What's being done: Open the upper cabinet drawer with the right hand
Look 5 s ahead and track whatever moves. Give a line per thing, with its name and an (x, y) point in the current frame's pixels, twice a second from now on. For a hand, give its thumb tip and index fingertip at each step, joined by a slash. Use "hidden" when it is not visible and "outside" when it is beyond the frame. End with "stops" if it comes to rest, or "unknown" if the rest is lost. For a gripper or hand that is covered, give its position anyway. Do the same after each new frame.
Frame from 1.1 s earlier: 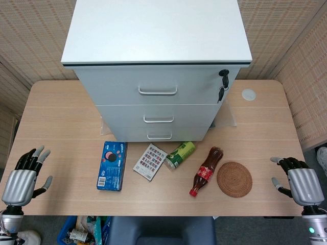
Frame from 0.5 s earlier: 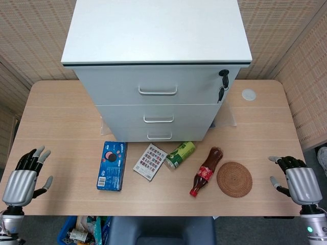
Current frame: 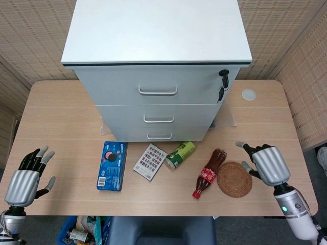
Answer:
gray drawer with white handle: (158, 116) (158, 116) (158, 116) (158, 116) (158, 117) (158, 120) (158, 123) (158, 126) (158, 128) (158, 131) (158, 133)
right robot hand: (243, 162)/(237, 143) (206, 149)/(199, 134) (189, 142)/(180, 126) (182, 136)/(172, 120) (178, 136)/(168, 121) (177, 143)/(168, 128) (176, 150)/(167, 135) (175, 155)/(166, 140) (171, 160)/(163, 148) (171, 166)/(163, 154) (174, 170)/(161, 157)

